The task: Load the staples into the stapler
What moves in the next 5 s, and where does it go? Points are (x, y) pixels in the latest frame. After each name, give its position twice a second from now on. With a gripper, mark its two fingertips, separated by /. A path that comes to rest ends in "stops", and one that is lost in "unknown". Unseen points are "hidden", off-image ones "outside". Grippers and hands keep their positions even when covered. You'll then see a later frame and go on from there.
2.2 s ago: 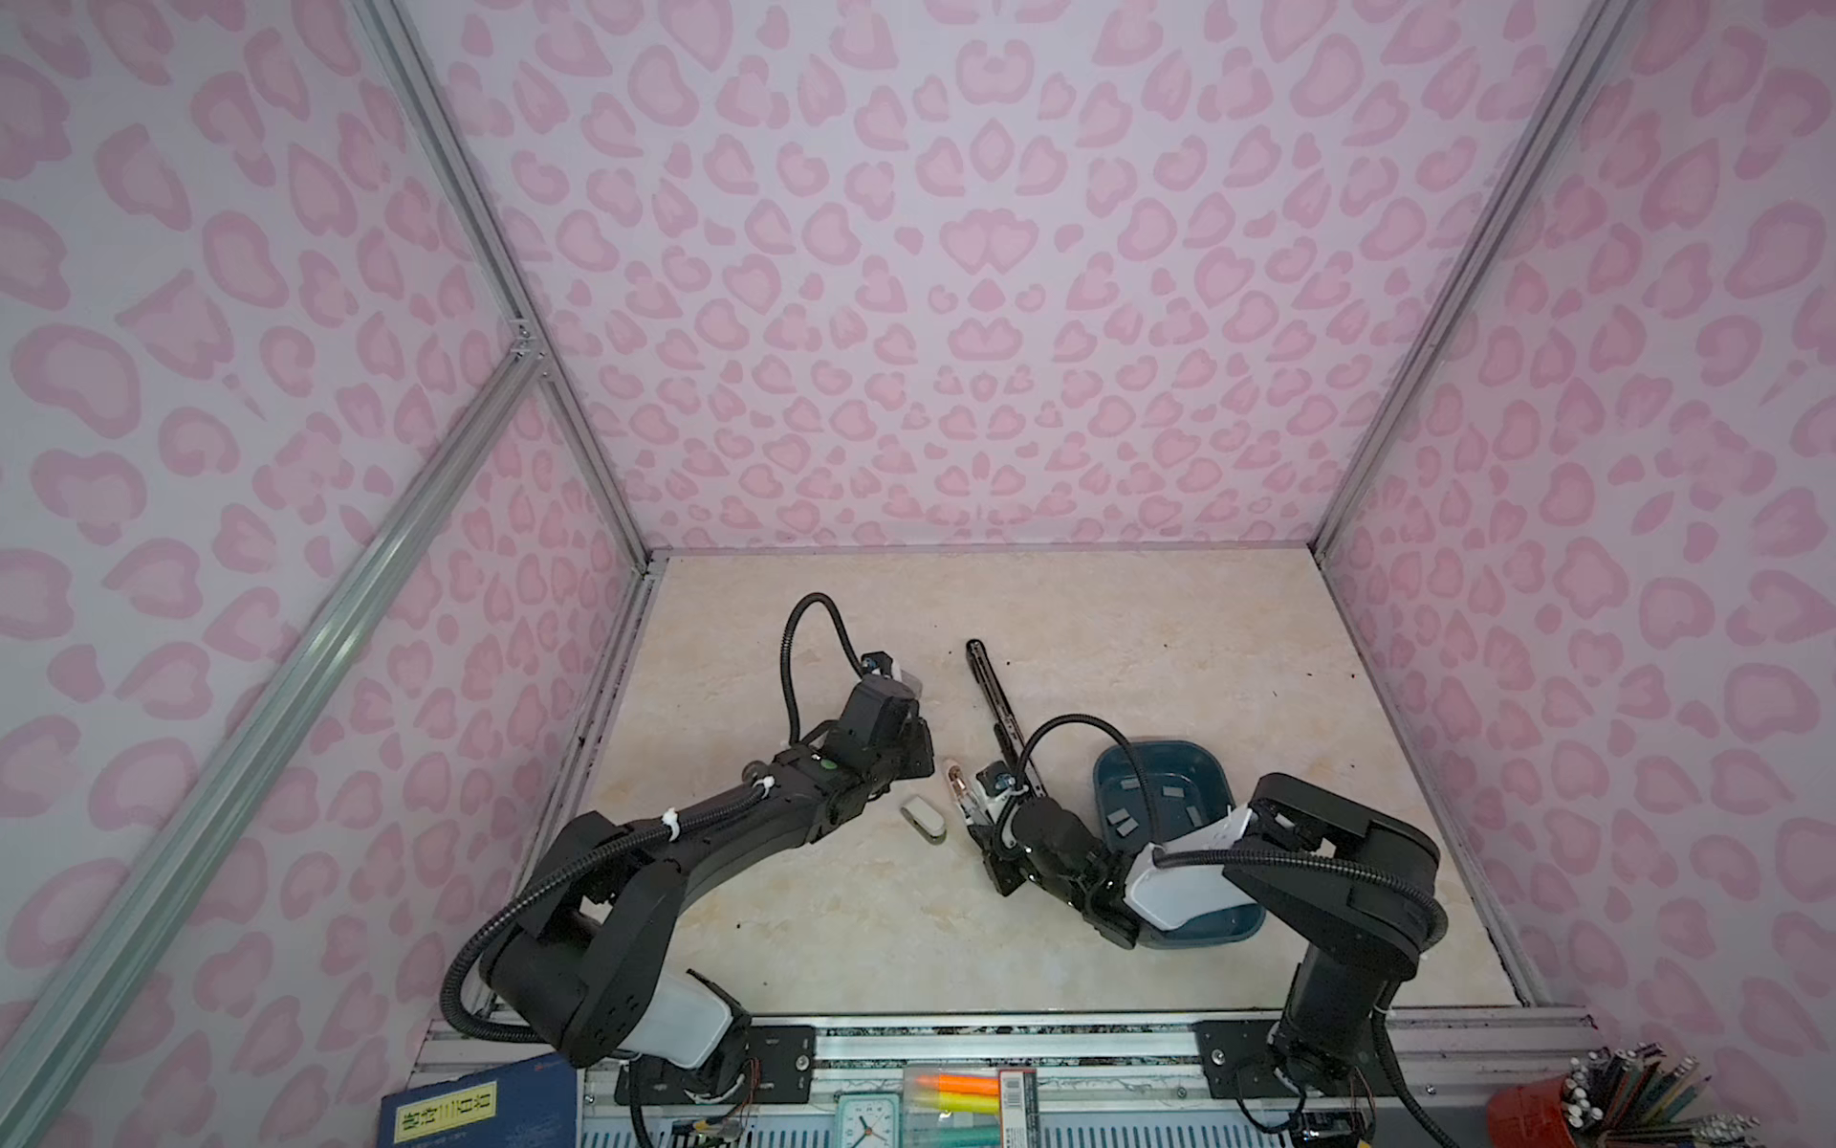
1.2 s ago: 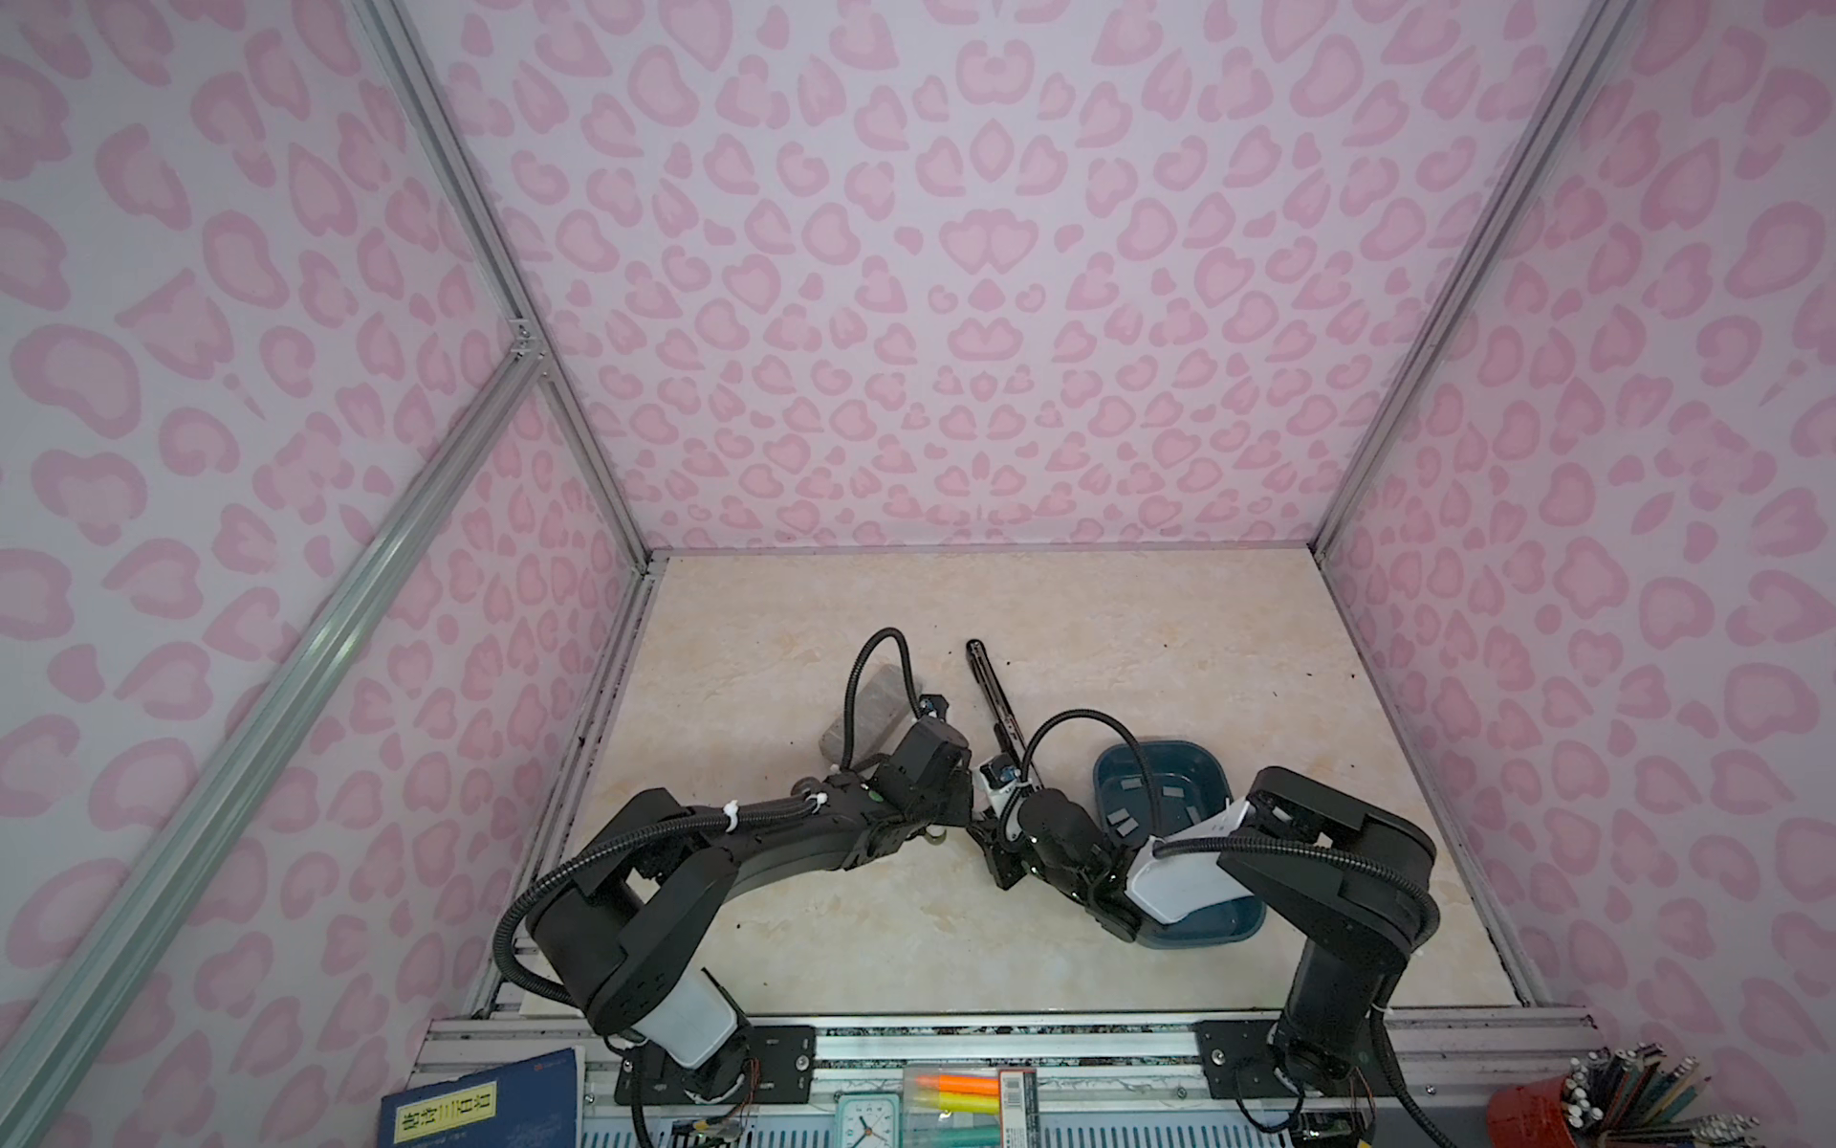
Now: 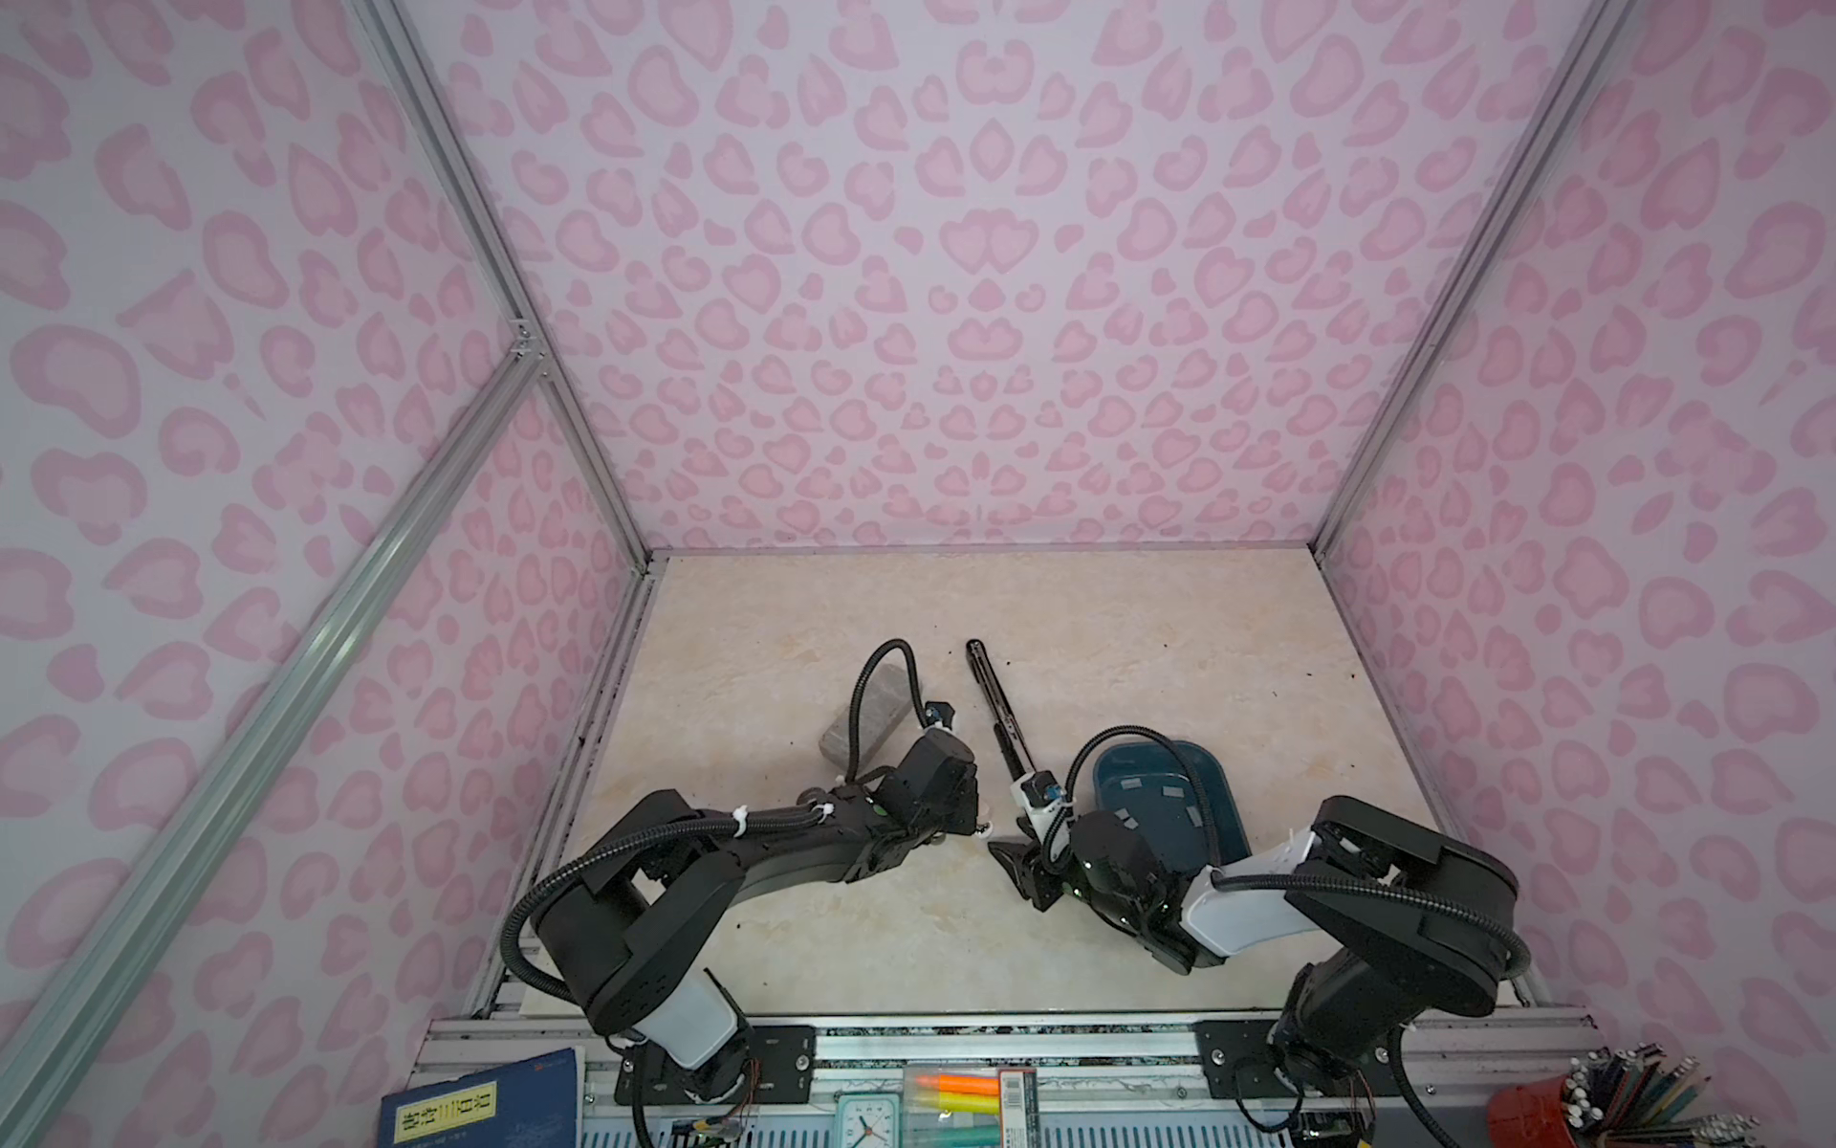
robot's right gripper: (991, 845)/(1016, 824) (978, 817)/(995, 803) (977, 818)/(992, 806) (984, 817)/(997, 806) (975, 806)/(985, 799) (975, 809)/(983, 803) (979, 809)/(987, 804) (979, 809)/(986, 804) (976, 810)/(983, 806) (989, 815)/(1010, 802) (1021, 815)/(1063, 798)

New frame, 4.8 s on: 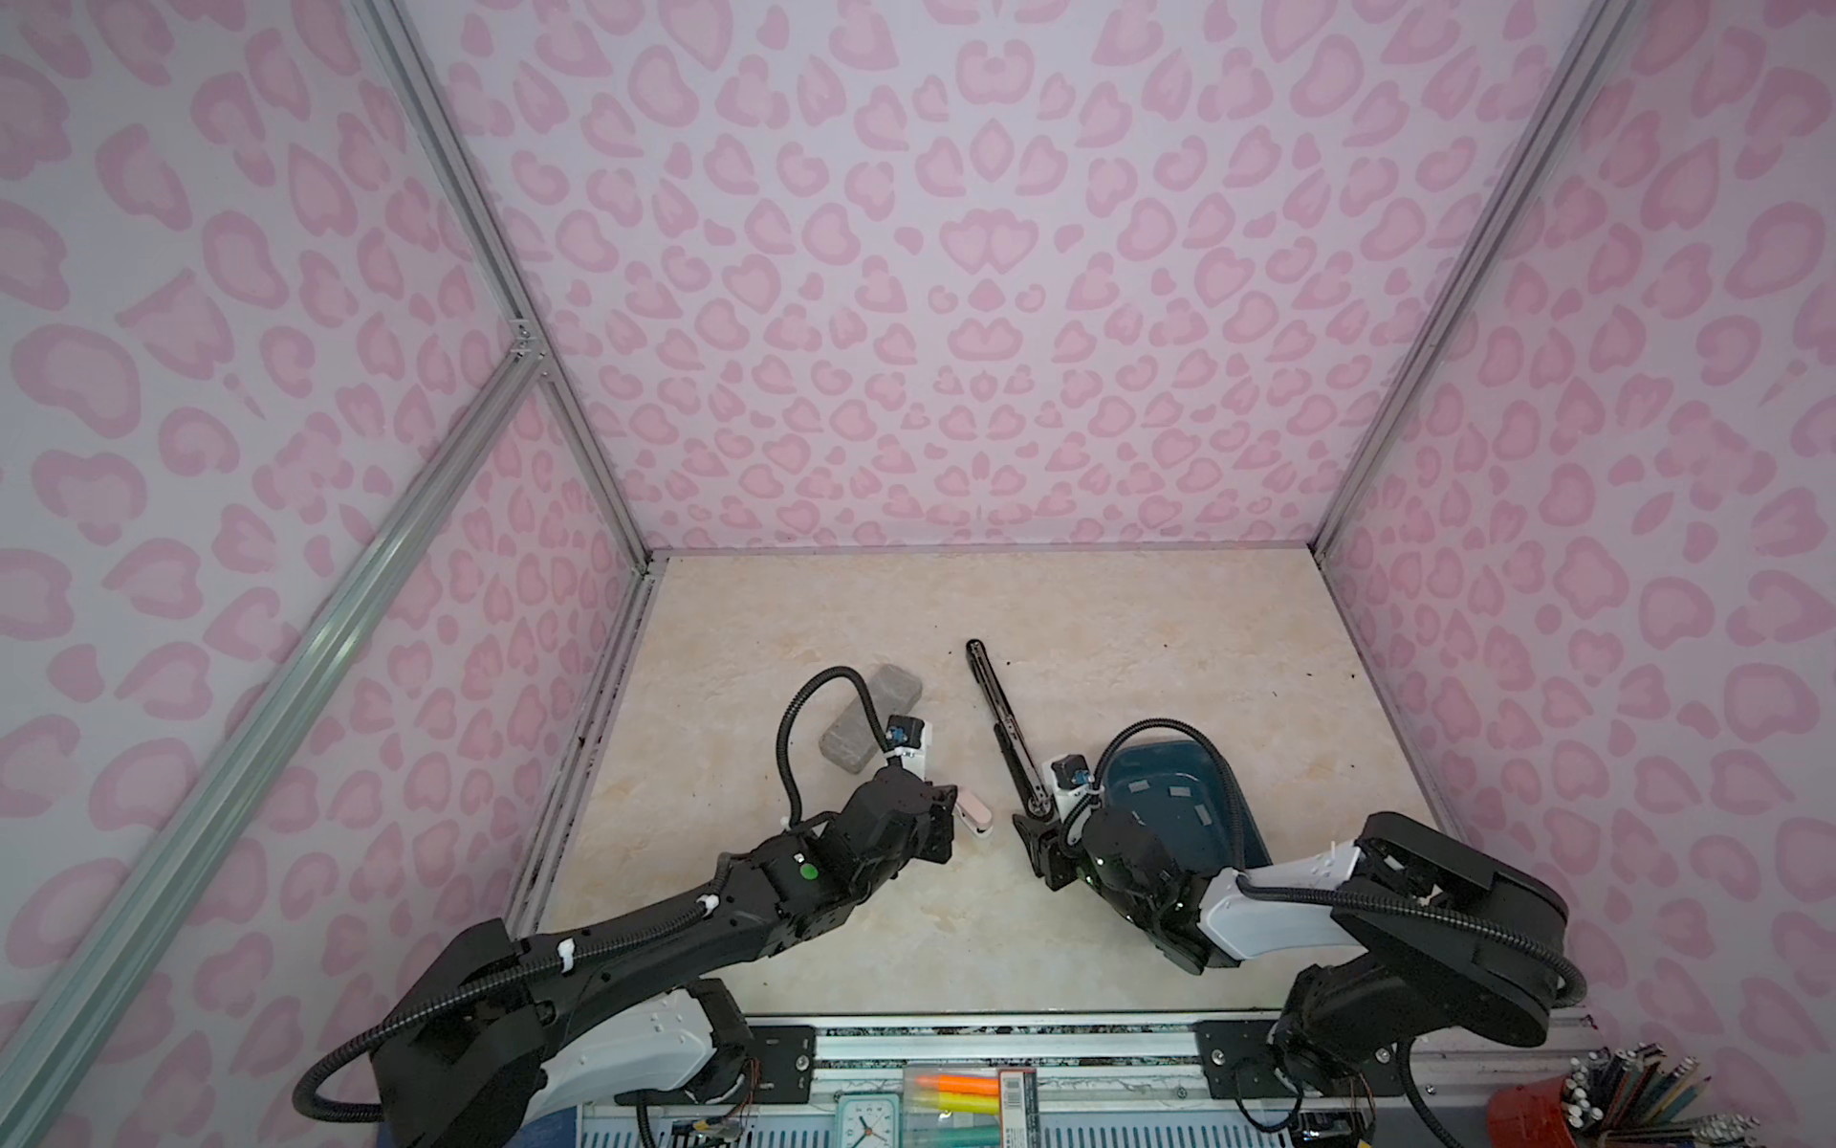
teal tray of staples: (1190, 841) (1202, 838) (1205, 838) (1208, 838) (1208, 838) (1208, 838) (1213, 838) (1218, 838) (1223, 838) stops
robot's left gripper: (934, 787)/(957, 792) (928, 786)/(953, 791) (924, 777)/(959, 782) (864, 718)/(934, 705) (900, 708)/(965, 690) (929, 700)/(978, 664) (945, 716)/(987, 682) (955, 705)/(1000, 674) (959, 702)/(997, 675) (957, 692)/(990, 660) (954, 677)/(984, 643)
robot's right gripper: (1016, 818)/(1050, 800) (1021, 803)/(1061, 788) (1020, 788)/(1037, 780) (1034, 797)/(1045, 792) (1031, 806)/(1040, 802) (1033, 803)/(1040, 799) stops

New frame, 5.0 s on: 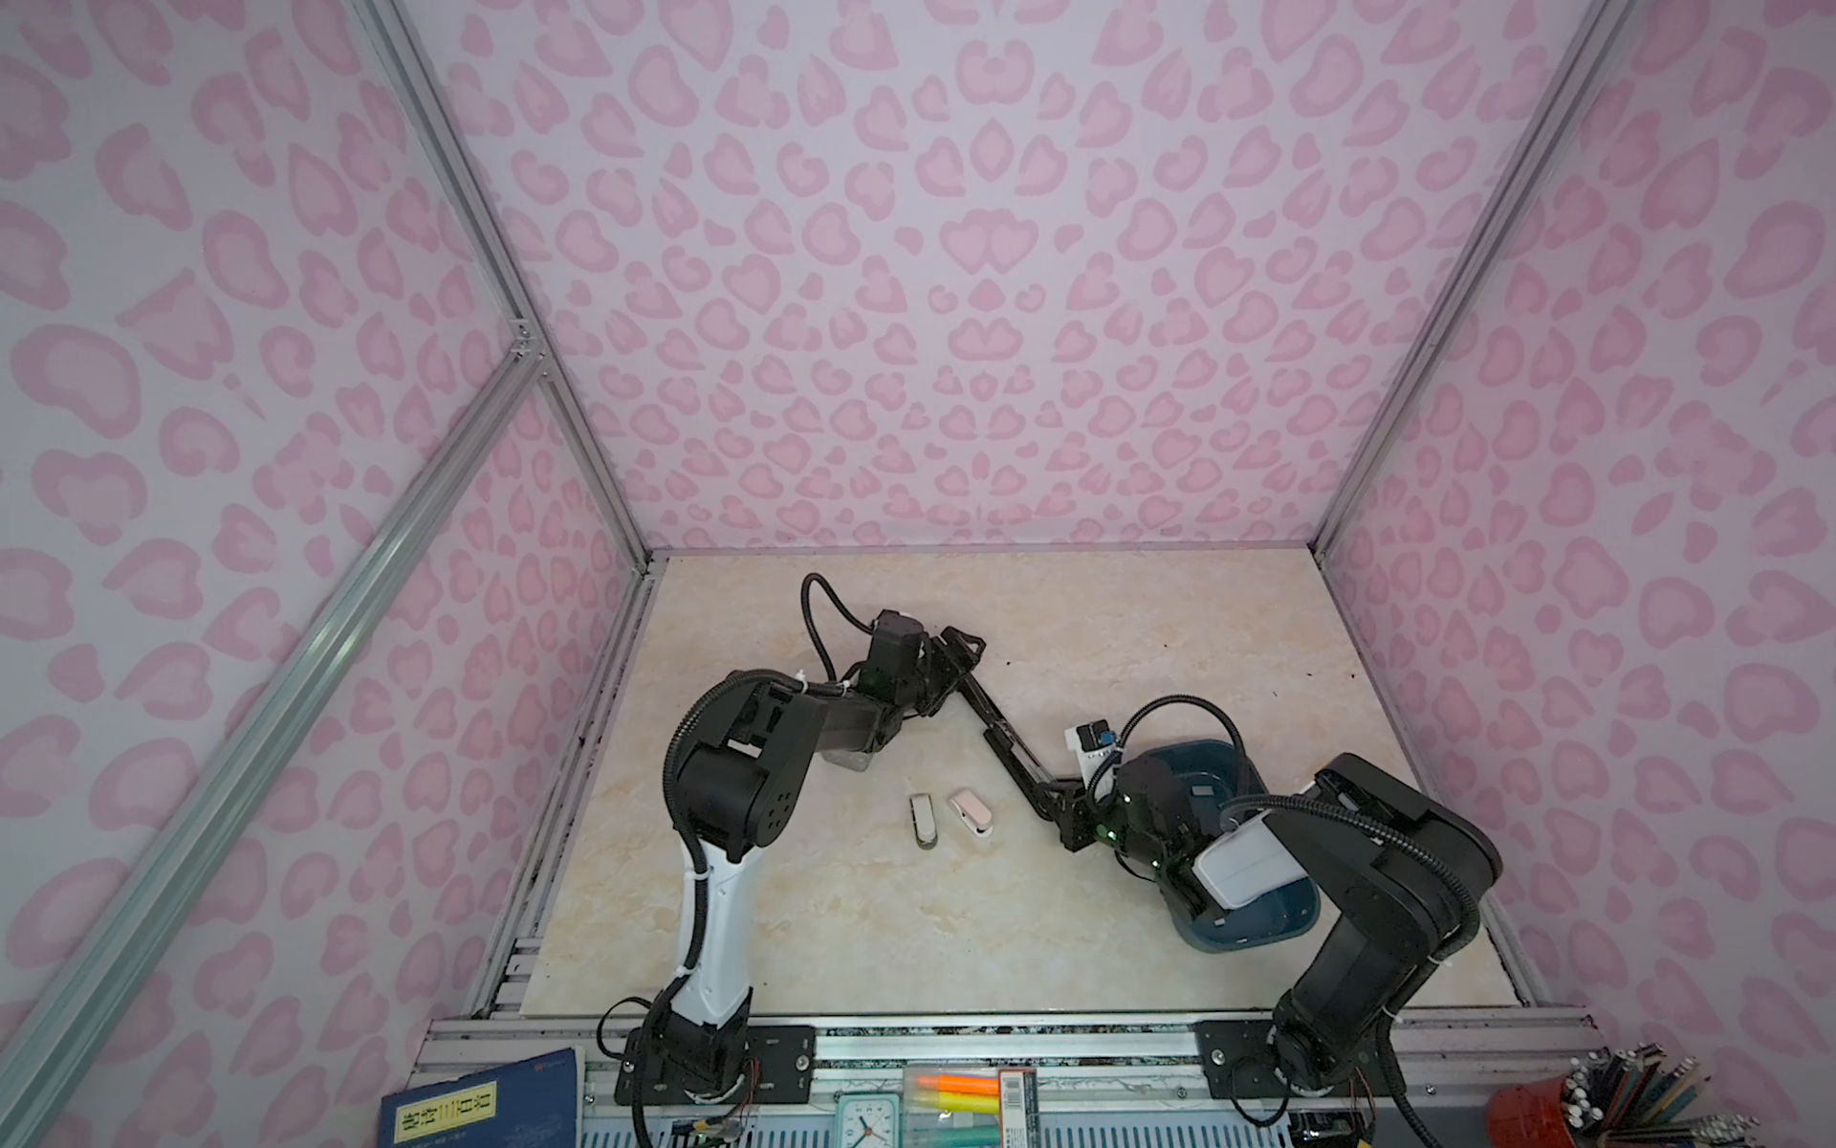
black stapler: (1001, 732) (1003, 740) (1006, 747) (1010, 756) (1018, 768) (1022, 776) (1024, 780) (1017, 769) (1008, 761) stops
robot's left gripper: (954, 678)/(984, 643) (962, 672)/(991, 646) (981, 659)/(1014, 648) (988, 677)/(1024, 681) (1007, 699)/(1043, 716) (1001, 714)/(1047, 746) (1011, 717)/(1058, 755) (972, 697)/(1022, 719) (974, 709)/(1012, 726) (972, 719)/(1004, 734) (972, 723)/(1002, 737)
robot's right gripper: (1036, 790)/(1042, 787) (1028, 793)/(1034, 790) (1025, 800)/(1032, 796) (1028, 802)/(1035, 798) (1030, 802)/(1037, 798) (1026, 799)/(1041, 792) (1027, 801)/(1041, 793) (1028, 772)/(1042, 764) (1014, 757)/(1025, 751) stops

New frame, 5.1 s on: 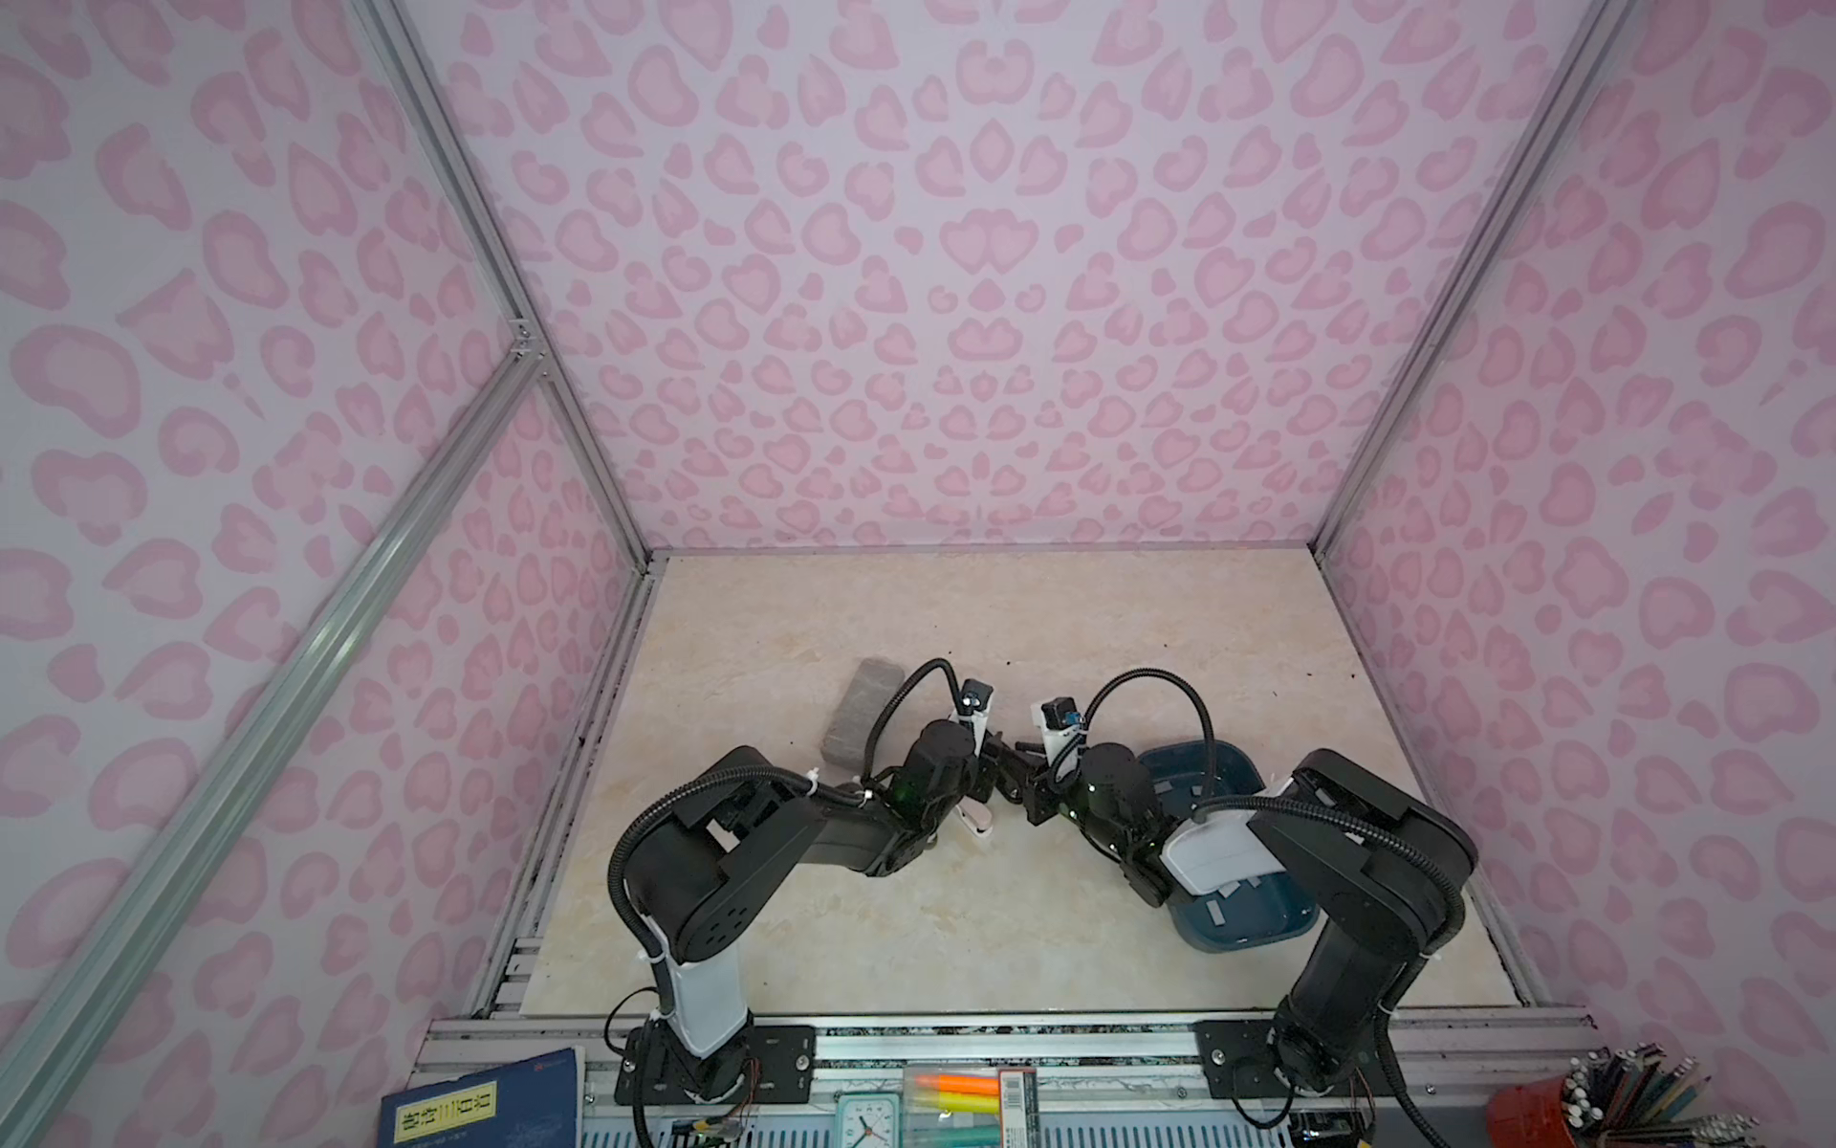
teal tray of staples: (1228, 844) (1228, 844) (1224, 844) (1217, 844) (1210, 843) (1193, 833) (1164, 801) (1147, 776) stops
robot's left gripper: (973, 723)/(1002, 736) (974, 724)/(1002, 737) (959, 699)/(993, 713) (856, 675)/(923, 683) (825, 689)/(894, 690) (833, 685)/(902, 686) (837, 684)/(905, 685) (827, 675)/(897, 675) (756, 683)/(839, 671) (712, 710)/(785, 697) (677, 744)/(739, 723)
robot's right gripper: (1004, 756)/(1014, 751) (1007, 759)/(1017, 755) (1016, 754)/(1041, 745) (1124, 743)/(1166, 752) (1146, 791)/(1181, 801) (1118, 768)/(1148, 777) (1101, 728)/(1125, 739) (1097, 684)/(1123, 696) (1164, 632)/(1205, 655) (1256, 692)/(1324, 711) (1278, 729)/(1343, 752)

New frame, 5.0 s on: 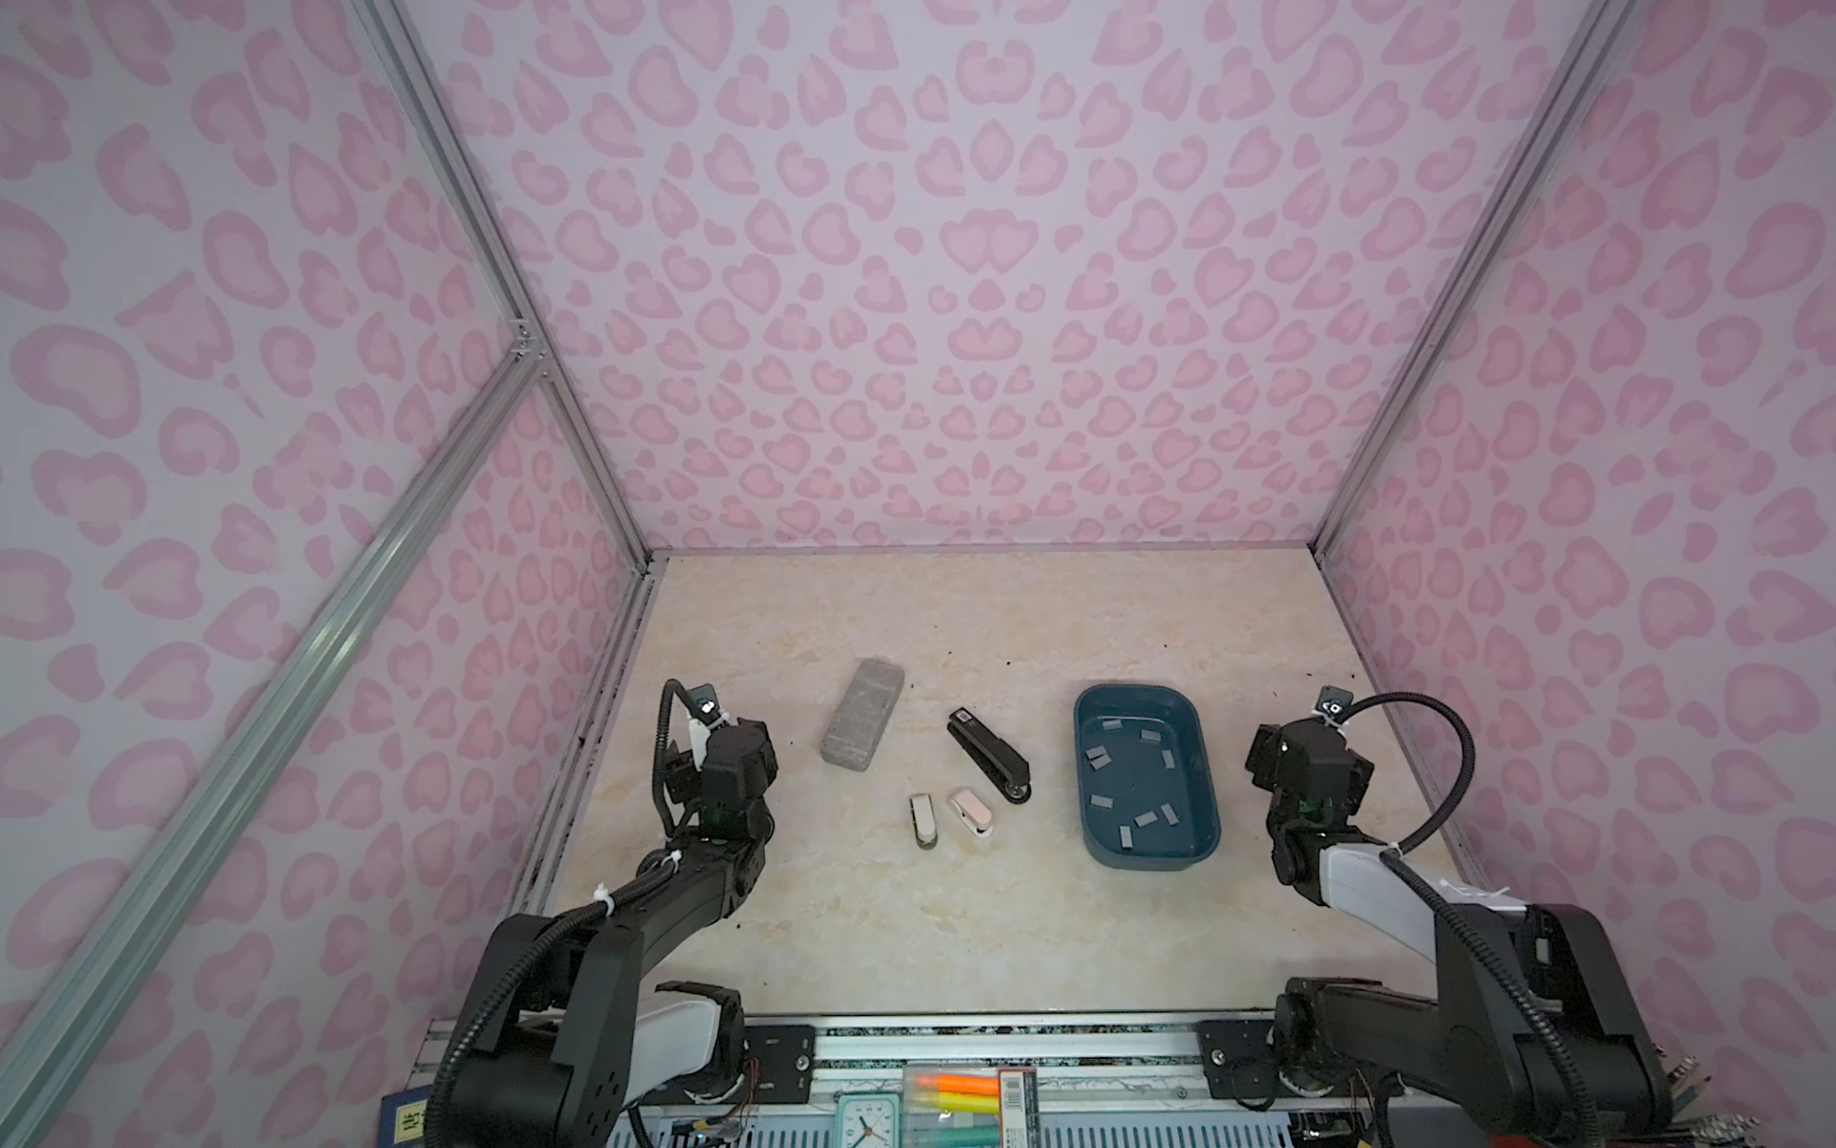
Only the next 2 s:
robot's left gripper: (677, 744)/(739, 723) (710, 702)/(771, 696) (695, 713)/(767, 701) stops
robot's right gripper: (1278, 729)/(1343, 752) (1236, 701)/(1300, 715) (1213, 692)/(1284, 700) stops

